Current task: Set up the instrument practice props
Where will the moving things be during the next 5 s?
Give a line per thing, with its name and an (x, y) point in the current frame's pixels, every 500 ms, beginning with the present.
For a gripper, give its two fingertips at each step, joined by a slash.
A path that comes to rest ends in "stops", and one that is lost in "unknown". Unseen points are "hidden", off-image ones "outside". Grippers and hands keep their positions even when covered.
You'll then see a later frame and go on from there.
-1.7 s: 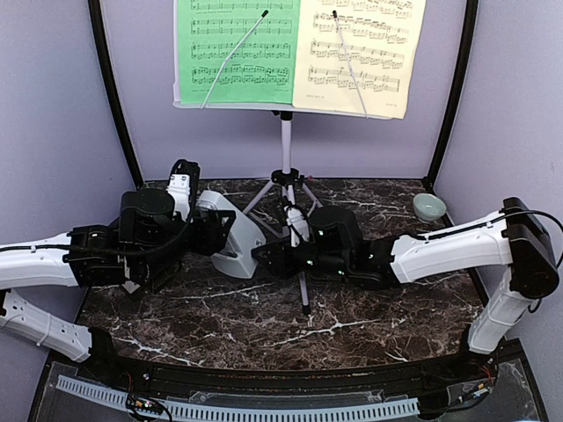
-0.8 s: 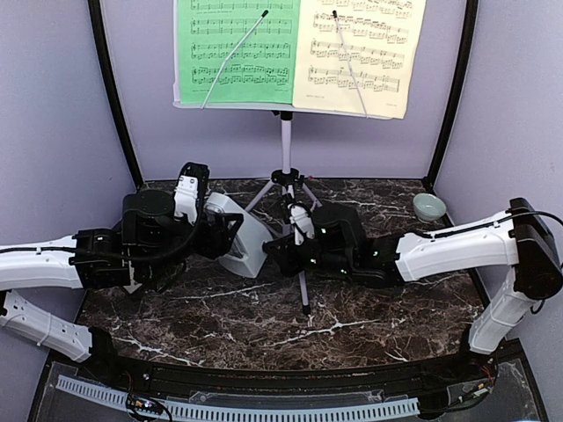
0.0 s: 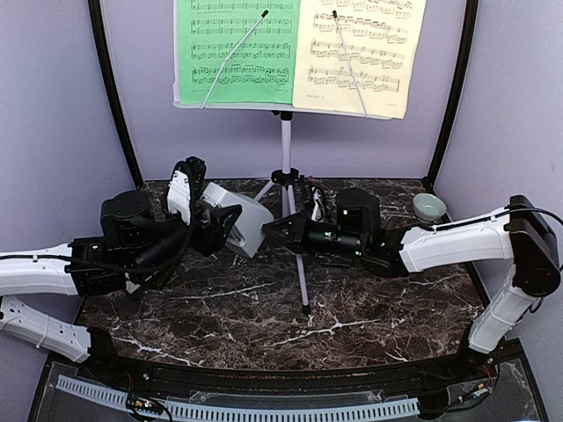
white metronome: (239, 221) (237, 224) (240, 249) (248, 275) (256, 286) stops
clear plastic metronome cover: (223, 222) (221, 227) (226, 248) (237, 270) (248, 280) stops
robot's left gripper: (217, 196)/(241, 209) (215, 200)/(238, 214) (215, 218)/(238, 228) (234, 248)/(257, 258) (246, 258)/(268, 268) (244, 247)/(278, 261) (220, 255)/(245, 271) (238, 257)/(263, 276) (239, 251)/(261, 267) (243, 251)/(260, 263) (243, 256)/(256, 265)
robot's right gripper: (266, 227)/(267, 228) (265, 231)/(265, 232) (268, 225)/(276, 236) (282, 232)/(299, 239) (285, 235)/(304, 238) (280, 220)/(299, 223) (256, 235)/(277, 236) (252, 248)/(270, 249) (253, 248)/(269, 249) (253, 249)/(269, 248) (254, 253)/(270, 250)

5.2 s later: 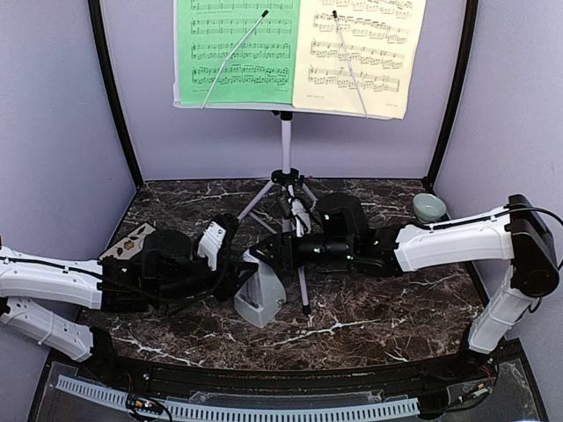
clear plastic metronome cover: (249, 285) (248, 285) (248, 285) (249, 285) (248, 285) (248, 285) (246, 286) (225, 284) (204, 290) (199, 295) (197, 296)
robot's left gripper: (243, 257)/(256, 267) (240, 259)/(252, 270) (239, 260)/(251, 271) (246, 255)/(258, 265) (244, 258)/(256, 269) (243, 259)/(254, 271) (242, 261)/(252, 275) (216, 255)/(228, 264) (187, 255)/(201, 258) (197, 265)/(211, 267) (197, 267)/(215, 271)
robot's right gripper: (254, 254)/(270, 250) (255, 259)/(270, 254) (254, 259)/(269, 253) (254, 256)/(271, 251) (254, 263)/(269, 256) (254, 263)/(267, 255) (255, 263)/(268, 255) (255, 261)/(269, 253) (247, 255)/(264, 244) (256, 261)/(281, 247) (294, 304)/(312, 292)

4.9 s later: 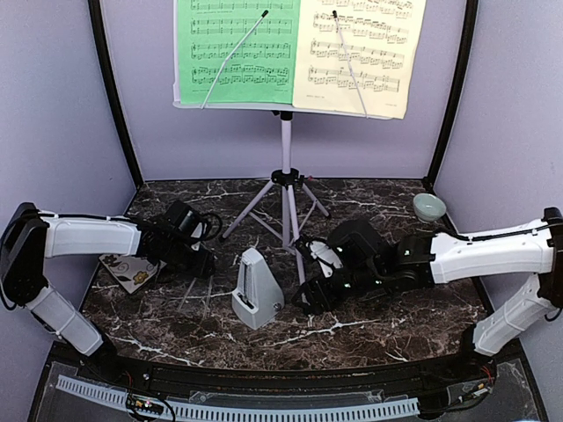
white metronome: (257, 290) (257, 290) (256, 289) (253, 285) (250, 281) (250, 281) (258, 279) stops
robot's left gripper: (197, 267)/(214, 271) (202, 251)/(218, 253) (216, 269)/(229, 272) (219, 283)/(230, 285) (218, 291)/(228, 292) (224, 294)/(233, 295) (240, 297)/(249, 298) (220, 281)/(233, 282) stops
robot's right gripper: (293, 301)/(311, 289) (287, 312)/(296, 305) (274, 296)/(282, 292) (272, 272)/(280, 268) (265, 261)/(286, 250) (265, 275)/(289, 260) (268, 274)/(293, 259) (255, 273)/(281, 259) (254, 269)/(277, 257) (255, 267)/(277, 255) (251, 260)/(273, 250)

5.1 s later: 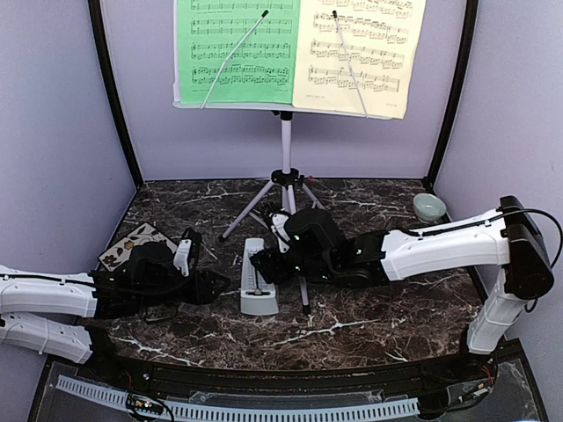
robot's left gripper: (216, 280)/(229, 282) (216, 280)/(229, 282) (216, 280)/(229, 282) (216, 280)/(229, 282) (216, 280)/(229, 282) (216, 280)/(229, 282) (215, 279)/(229, 282) (214, 279)/(228, 281) (170, 249)/(184, 244) (165, 231)/(187, 224) (168, 221)/(197, 211)
robot's right gripper: (252, 260)/(272, 250) (258, 260)/(273, 253) (257, 264)/(273, 255) (257, 264)/(273, 256) (258, 264)/(271, 257) (257, 266)/(278, 255) (264, 264)/(286, 253) (304, 258)/(328, 250) (338, 239)/(364, 233) (349, 227)/(383, 223) (372, 210)/(402, 218)

